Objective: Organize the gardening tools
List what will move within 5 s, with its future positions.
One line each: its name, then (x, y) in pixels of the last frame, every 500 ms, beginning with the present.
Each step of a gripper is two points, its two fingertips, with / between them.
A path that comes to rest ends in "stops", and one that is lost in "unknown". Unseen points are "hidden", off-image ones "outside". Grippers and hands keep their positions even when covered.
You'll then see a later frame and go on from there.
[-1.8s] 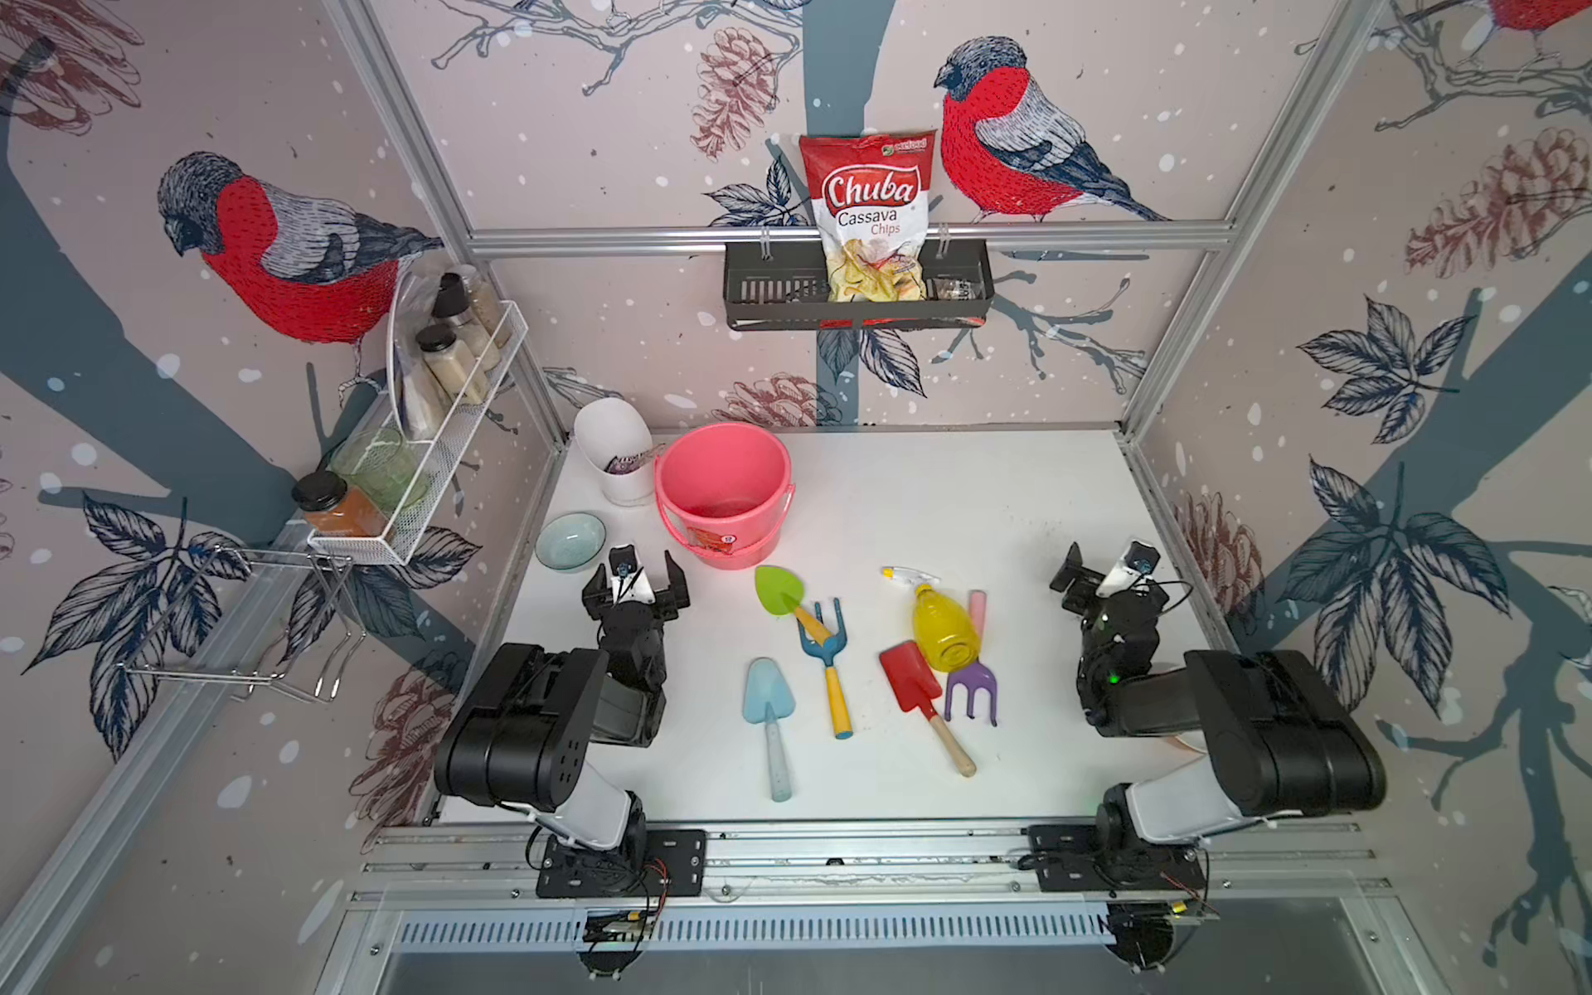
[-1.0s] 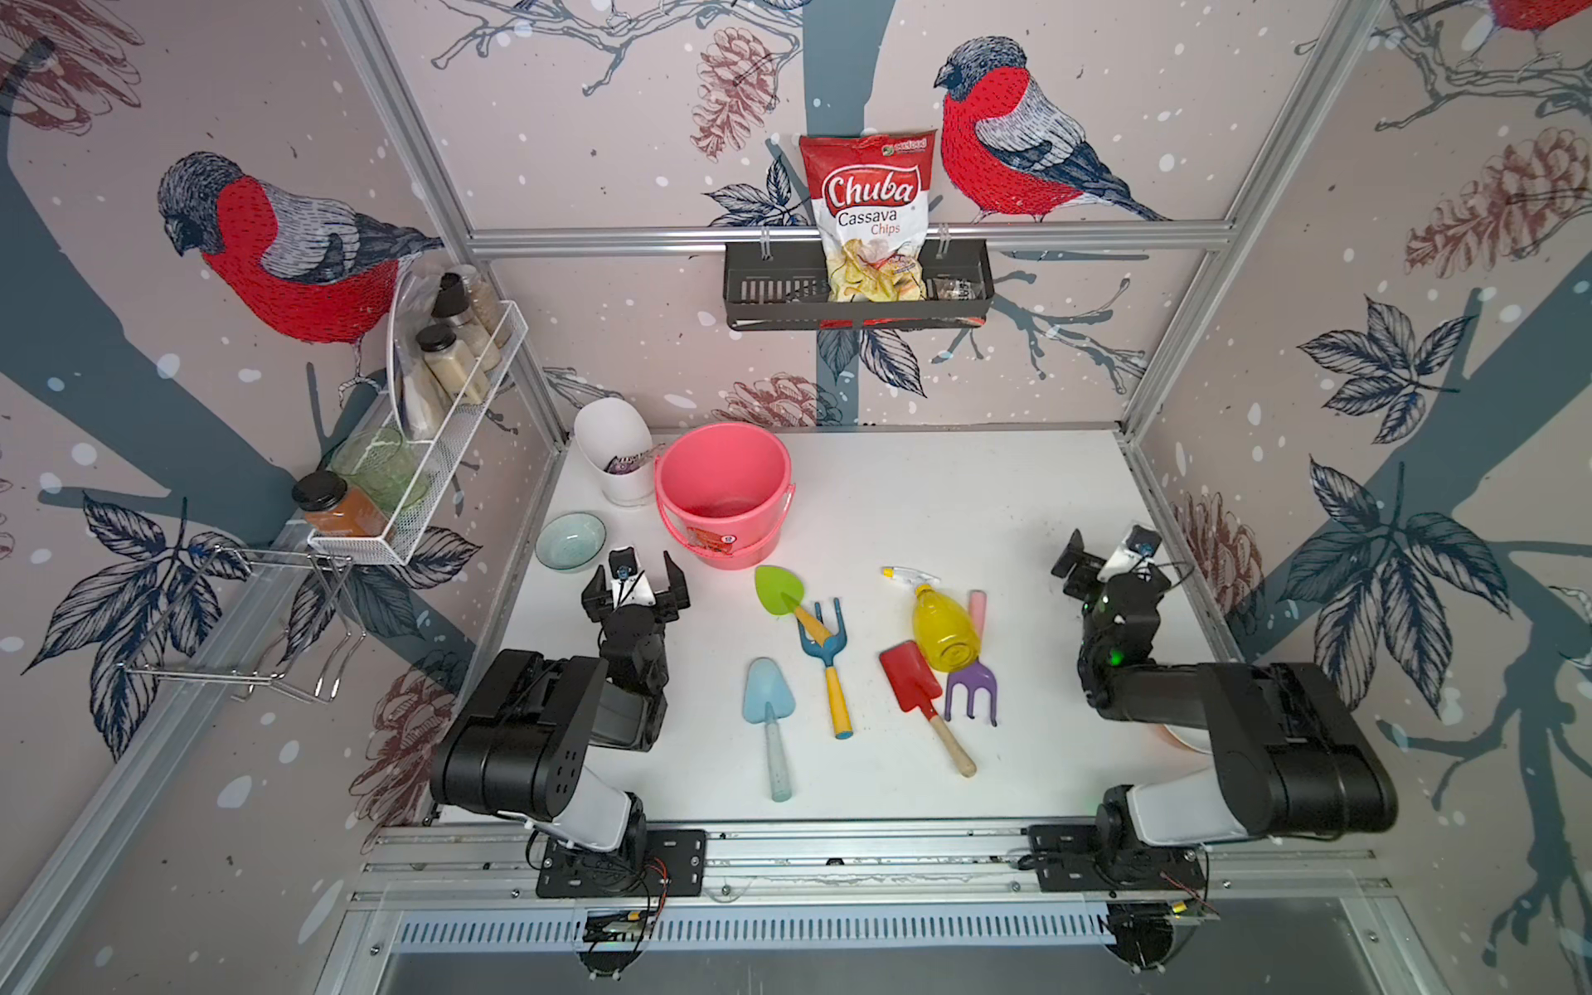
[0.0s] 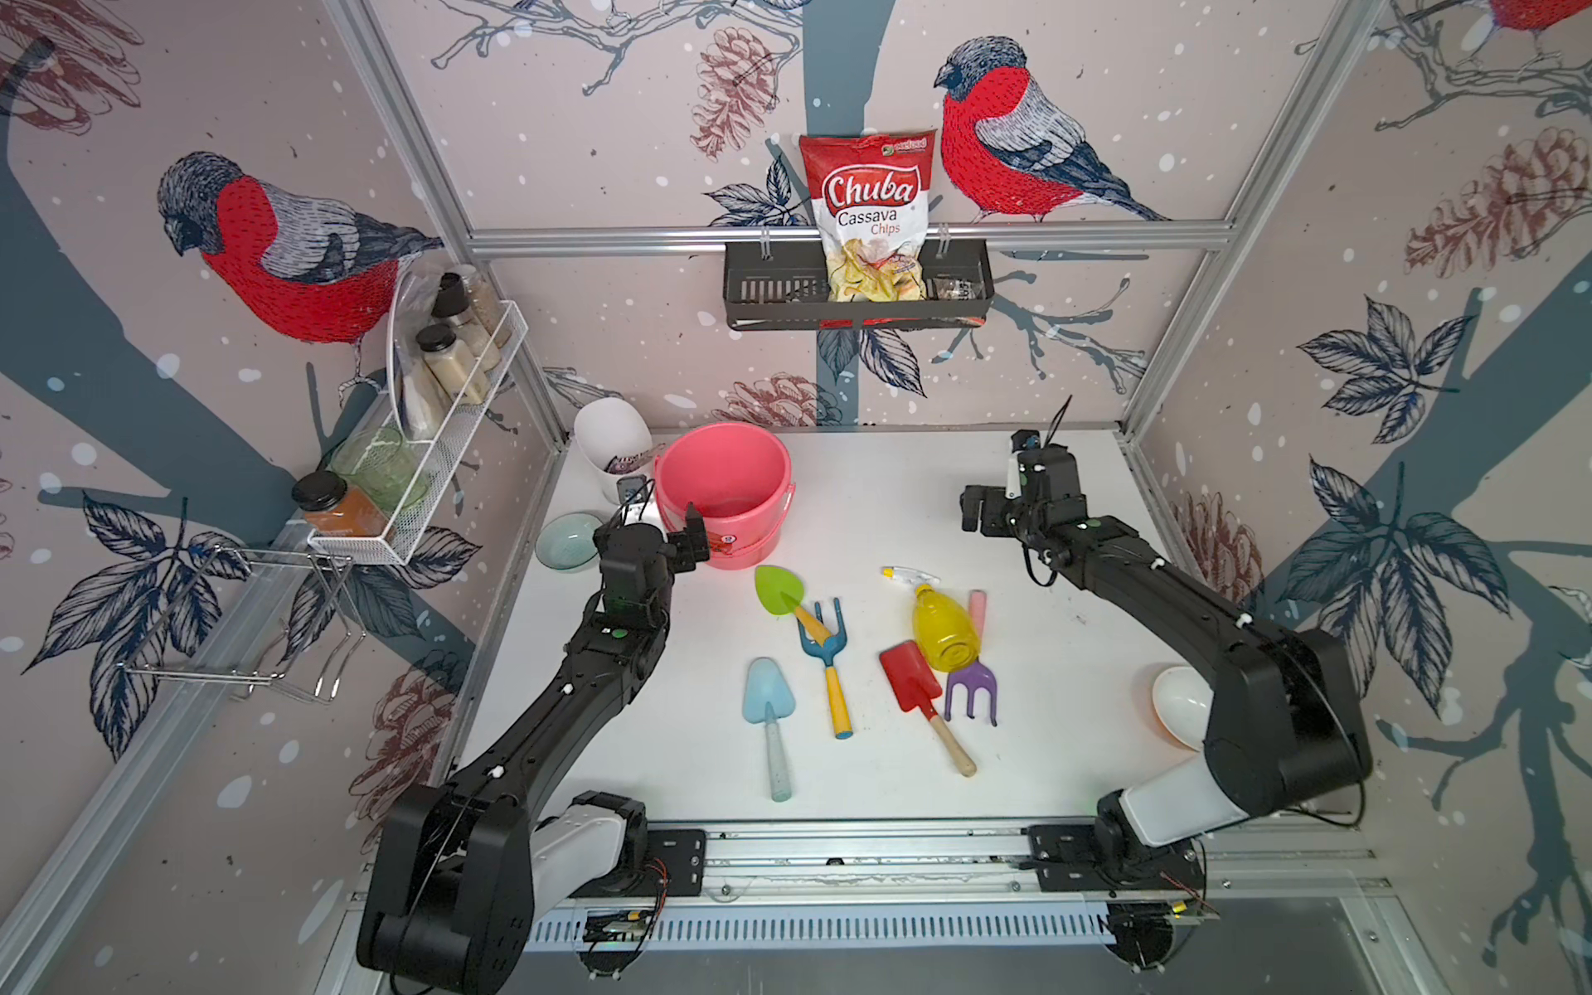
yellow spray bottle: (938, 619) (938, 619) (938, 619) (939, 621) (950, 624) (949, 599) (969, 553) hidden hidden (1004, 476) (1000, 475)
robot's left gripper: (627, 516)/(691, 507) (696, 560)/(751, 559) (704, 567)/(758, 568) (705, 570)/(759, 571) (704, 570)/(758, 570) (700, 569)/(755, 569) (696, 567)/(752, 567) (692, 567)/(748, 566) (686, 566)/(743, 564) stops
robot's right gripper: (964, 499)/(1023, 501) (915, 565)/(970, 560) (903, 582)/(946, 576) (909, 594)/(944, 588) (916, 603)/(939, 599) (919, 588)/(934, 586) (951, 518)/(968, 519) (1013, 463)/(1030, 469) (1023, 440)/(1038, 447) (1012, 424)/(1026, 430) (1004, 425)/(1018, 432)

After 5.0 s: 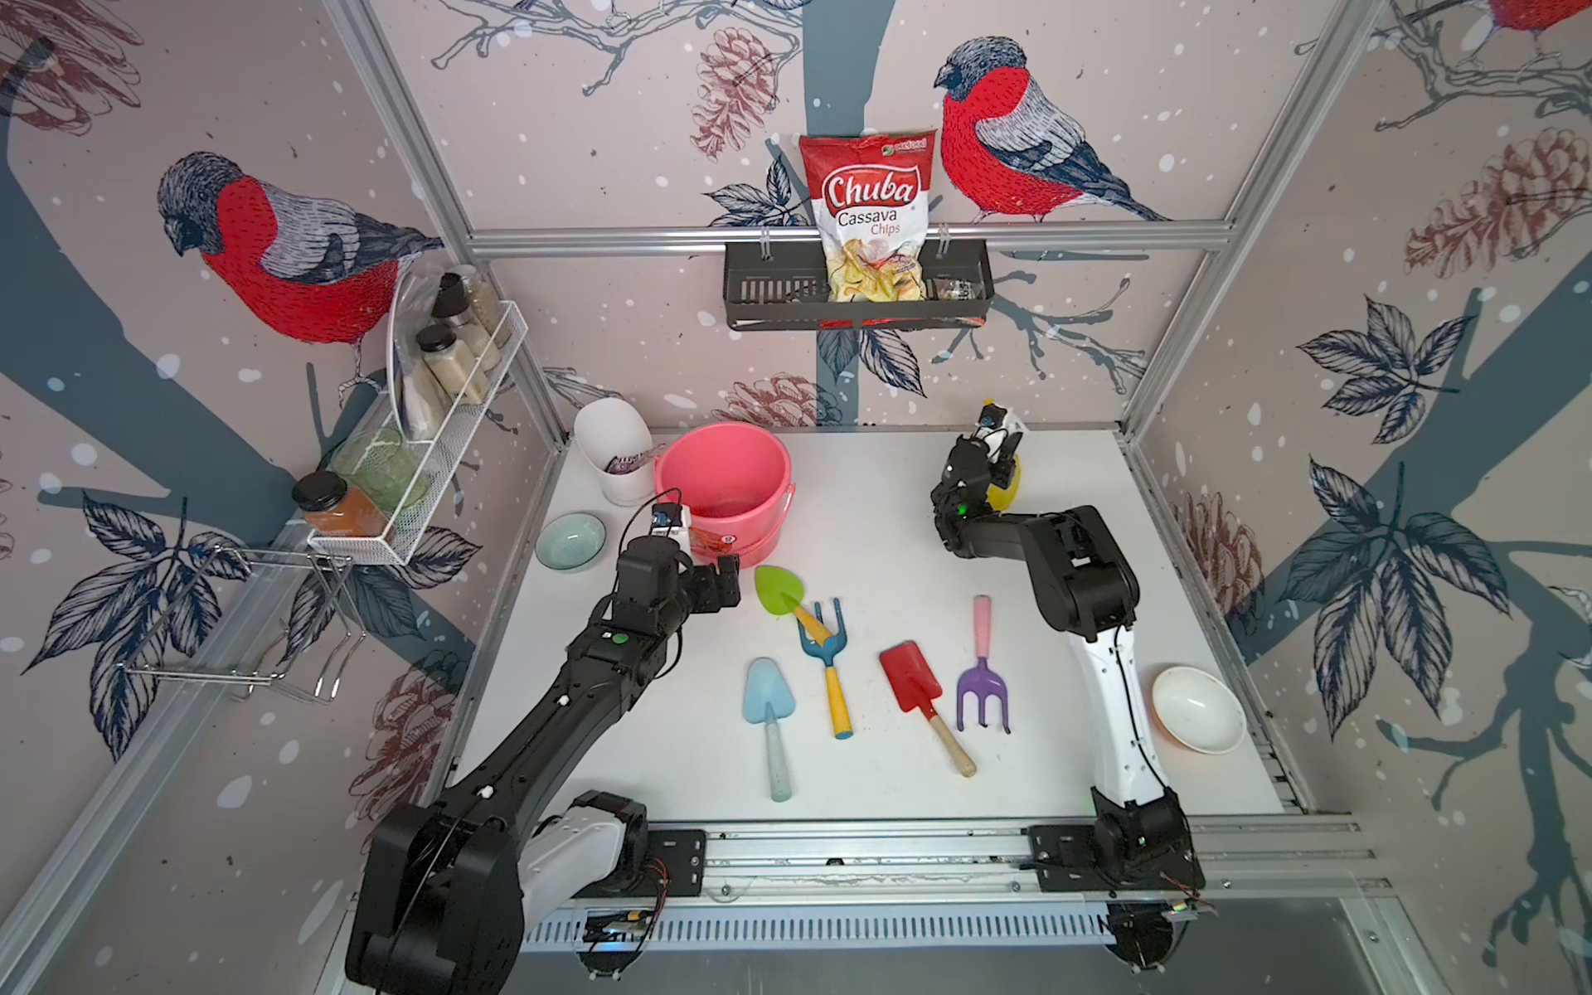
green trowel: (789, 599) (789, 599) (789, 599) (789, 599) (789, 599) (789, 599) (789, 599) (789, 599) (789, 599) (796, 578) (822, 537)
robot's left gripper: (678, 561)/(736, 559) (675, 558)/(733, 555) (673, 557)/(732, 554) (681, 558)/(740, 556) (701, 585)/(760, 582) (754, 612)/(803, 602) (787, 644)/(826, 622) (804, 641)/(833, 621) (812, 635)/(837, 618) (816, 624)/(825, 618) (823, 600)/(836, 596)
robot's right gripper: (1003, 426)/(1017, 433) (996, 440)/(1017, 451) (987, 440)/(1036, 463) (976, 443)/(1029, 468) (972, 498)/(1033, 519) (955, 519)/(1021, 535) (936, 556)/(1001, 566) (946, 563)/(1010, 575) stops

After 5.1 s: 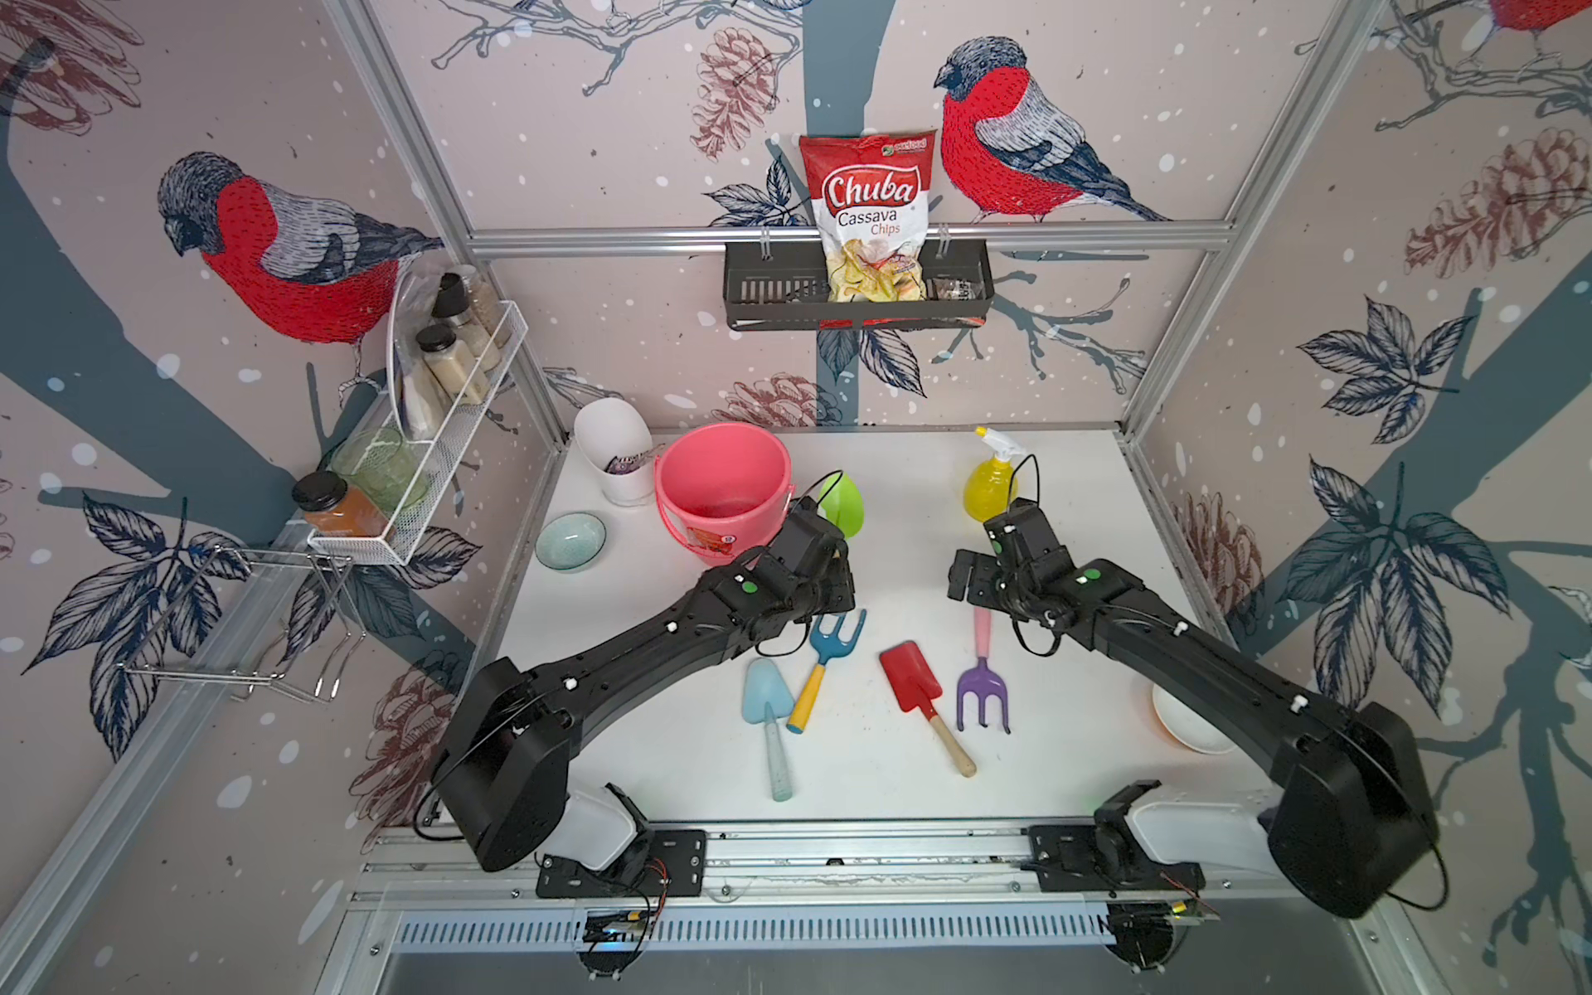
green trowel: (831, 525) (754, 438) (719, 421) (721, 428) (726, 460) (739, 485) stops
robot's left gripper: (835, 581)/(849, 579) (749, 496)/(766, 496) (709, 460)/(724, 460) (718, 474)/(732, 474) (707, 472)/(739, 472) (704, 462)/(763, 464) (728, 562)/(792, 561) (745, 700)/(801, 698) (751, 761)/(796, 754) (767, 771)/(797, 766) (769, 758)/(783, 756)
robot's right gripper: (952, 573)/(1015, 588) (949, 572)/(1011, 588) (944, 573)/(1005, 588) (944, 573)/(1005, 589) (942, 574)/(1003, 590) (942, 579)/(1002, 595) stops

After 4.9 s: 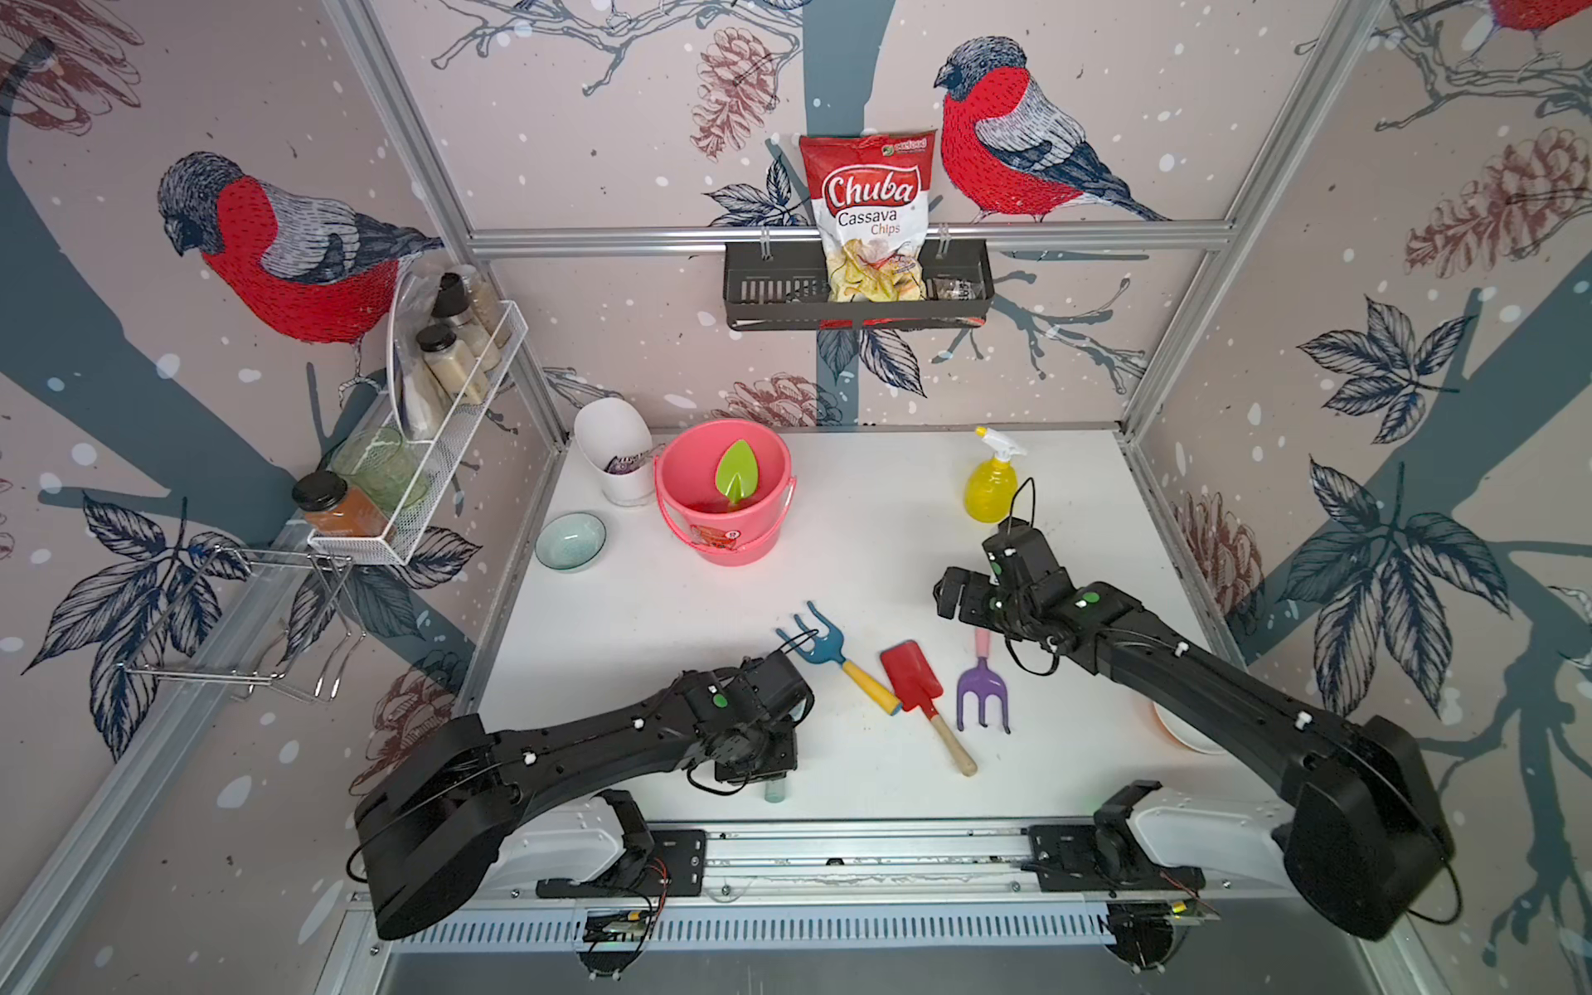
light blue trowel: (771, 726) (779, 614) (731, 451) (723, 412) (728, 422) hidden hidden (749, 490) stops
purple rake with pink handle: (983, 664) (983, 664) (983, 664) (983, 664) (983, 664) (983, 664) (983, 664) (983, 664) (983, 664) (980, 659) (967, 620)
robot's left gripper: (773, 767)/(784, 765) (770, 666)/(786, 664) (734, 485)/(750, 483) (723, 437)/(738, 437) (730, 453)/(743, 453) (706, 454)/(757, 452) (706, 436)/(768, 435) (746, 478)/(805, 481) (752, 530)/(810, 535) (754, 536)/(812, 542) (785, 543)/(838, 557)
robot's right gripper: (938, 590)/(996, 606) (939, 592)/(997, 608) (937, 593)/(995, 609) (941, 597)/(999, 615) (946, 594)/(1004, 613) (947, 595)/(1005, 614) (961, 605)/(1020, 627) (963, 626)/(1023, 644) (966, 625)/(1008, 636) (982, 625)/(989, 627) (978, 584)/(988, 587)

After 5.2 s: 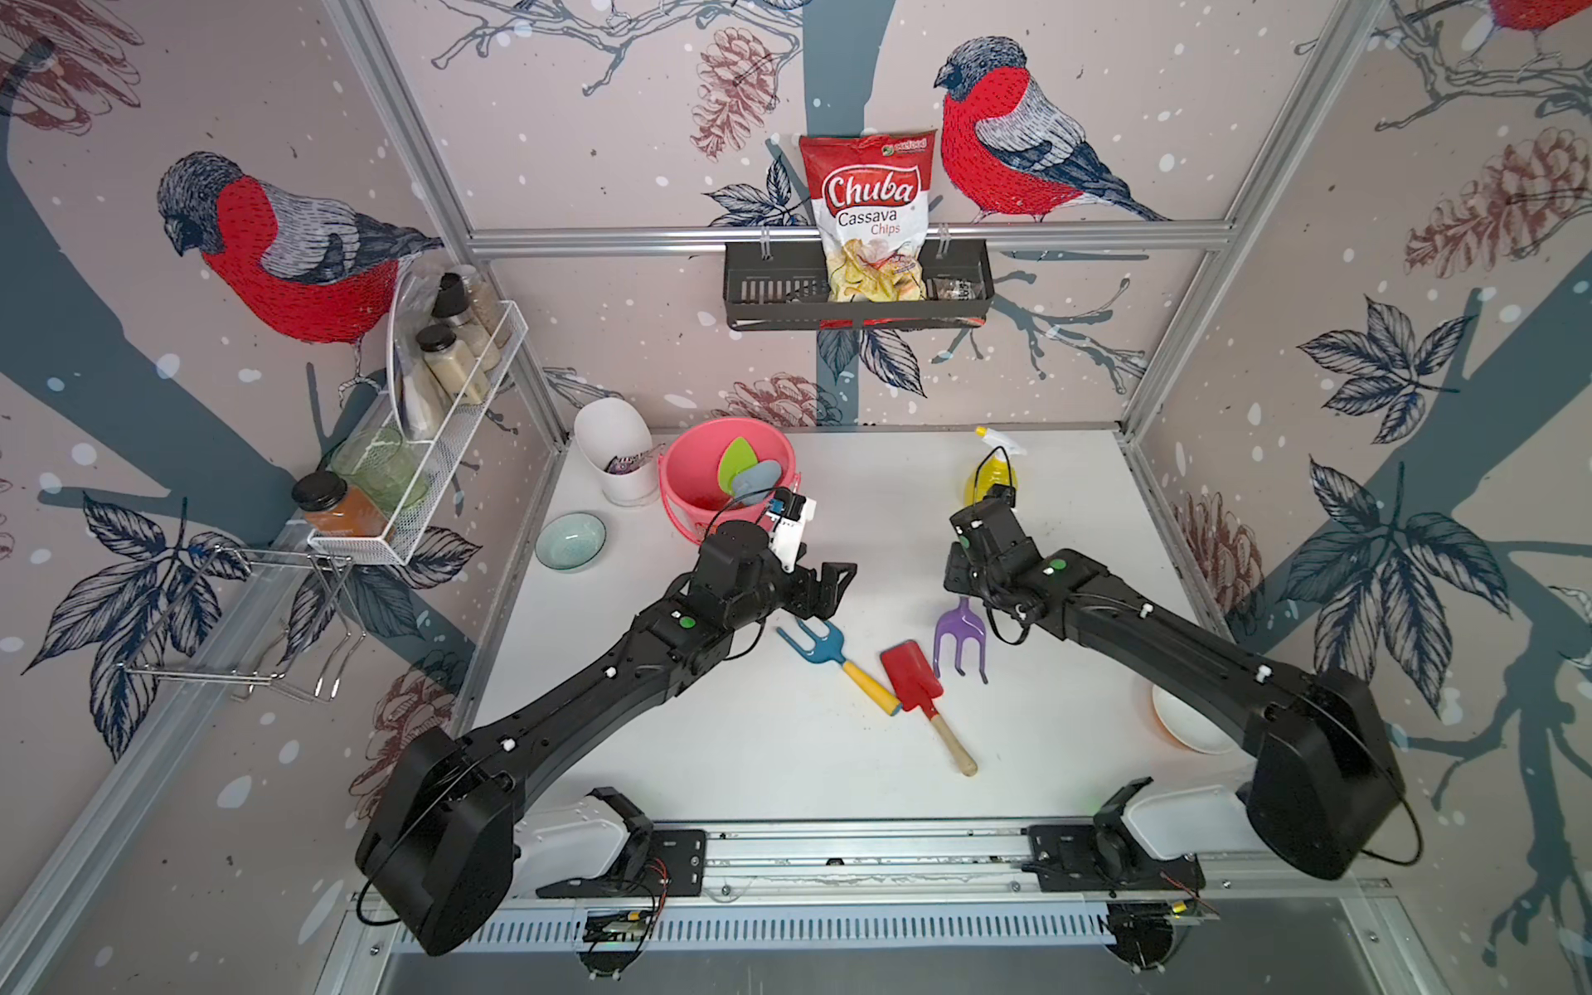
purple rake with pink handle: (963, 607) (927, 583) (909, 570) (906, 567) (903, 563) (887, 569) (883, 587) (884, 606) (888, 629) stops
robot's left gripper: (807, 547)/(855, 568) (845, 587)/(877, 614) (873, 599)/(895, 622) (888, 606)/(893, 610) (886, 594)/(888, 596) (864, 597)/(867, 599) (855, 616)/(857, 618) (854, 634)/(856, 636) (855, 654)/(857, 657) stops
robot's right gripper: (961, 561)/(972, 563) (925, 529)/(937, 531) (907, 520)/(920, 522) (901, 521)/(914, 523) (889, 524)/(953, 534) (936, 560)/(1011, 539) (939, 629)/(975, 577) (929, 618)/(948, 573) (915, 619)/(925, 578) (910, 614)/(913, 594) (907, 614)/(907, 610)

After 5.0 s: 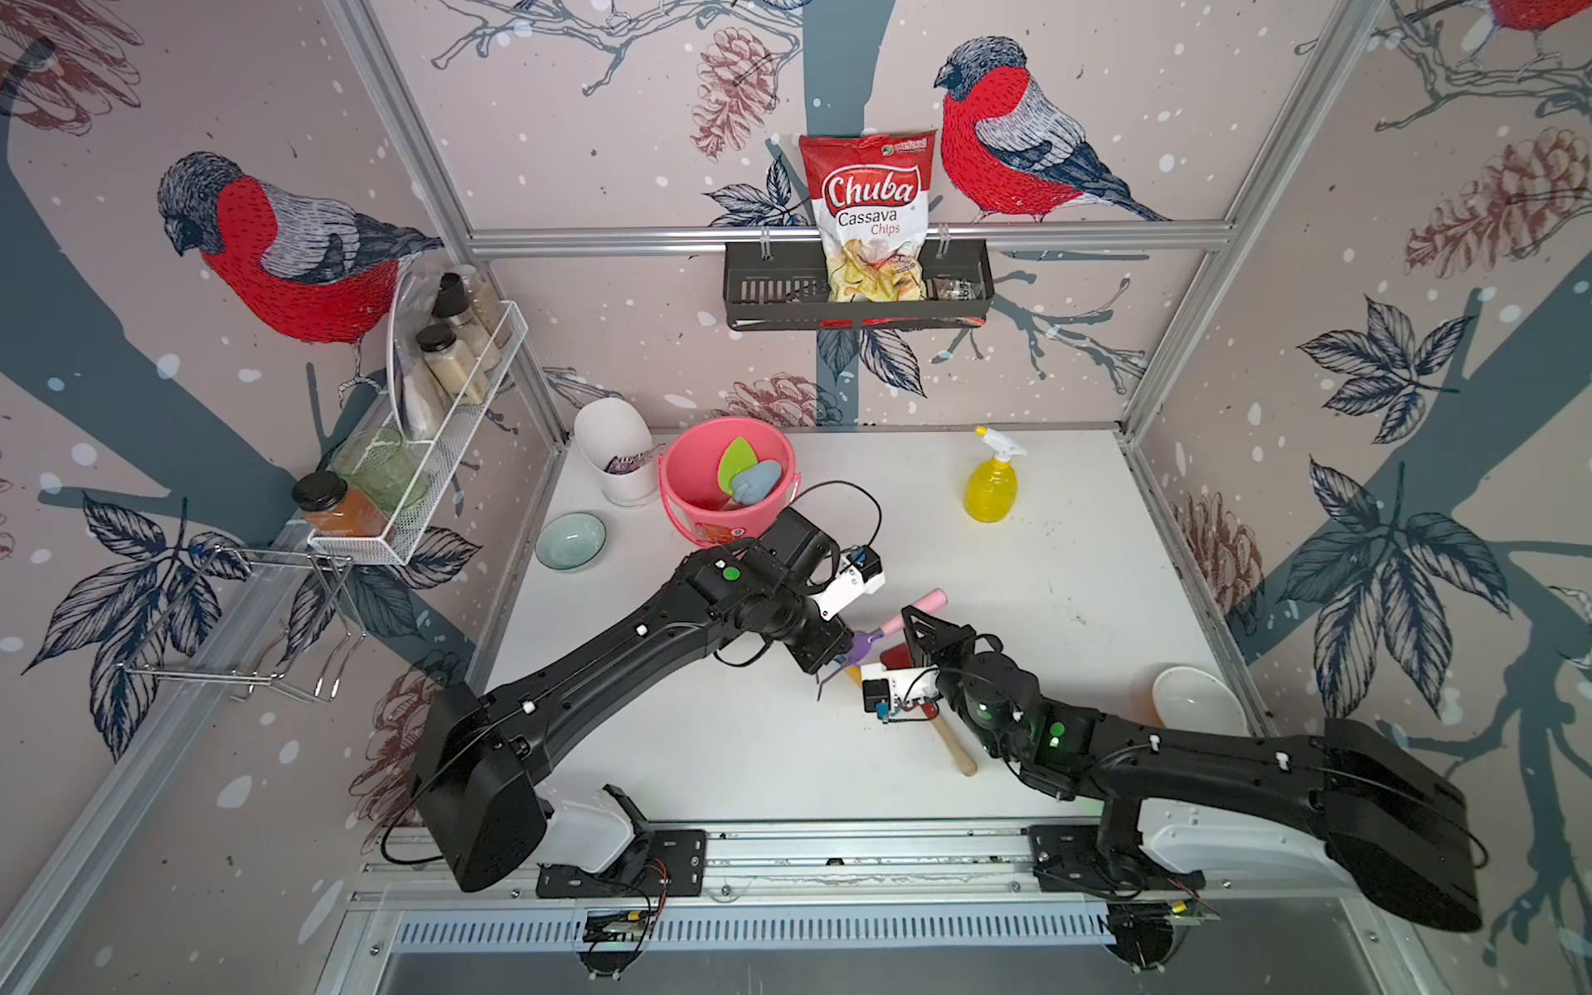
purple rake with pink handle: (878, 634) (886, 604) (923, 545) (912, 534) (890, 530) (874, 535) (866, 536) (860, 529) (809, 484) (758, 449) (721, 435)
robot's left gripper: (847, 647)/(849, 649) (806, 569)/(851, 618) (760, 523)/(817, 566) (824, 548)/(859, 593) (848, 555)/(872, 602) (854, 550)/(872, 582) (863, 556)/(869, 568) (864, 554)/(870, 564) (814, 502)/(823, 509) (748, 444)/(758, 448) (724, 452)/(733, 454)
robot's right gripper: (907, 614)/(907, 610) (915, 600)/(919, 592) (938, 559)/(949, 551) (914, 563)/(924, 554) (876, 567)/(884, 557) (857, 581)/(864, 570) (852, 580)/(859, 570) (841, 593)/(868, 553) (878, 583)/(932, 534) (894, 596)/(948, 551) (895, 596)/(949, 553)

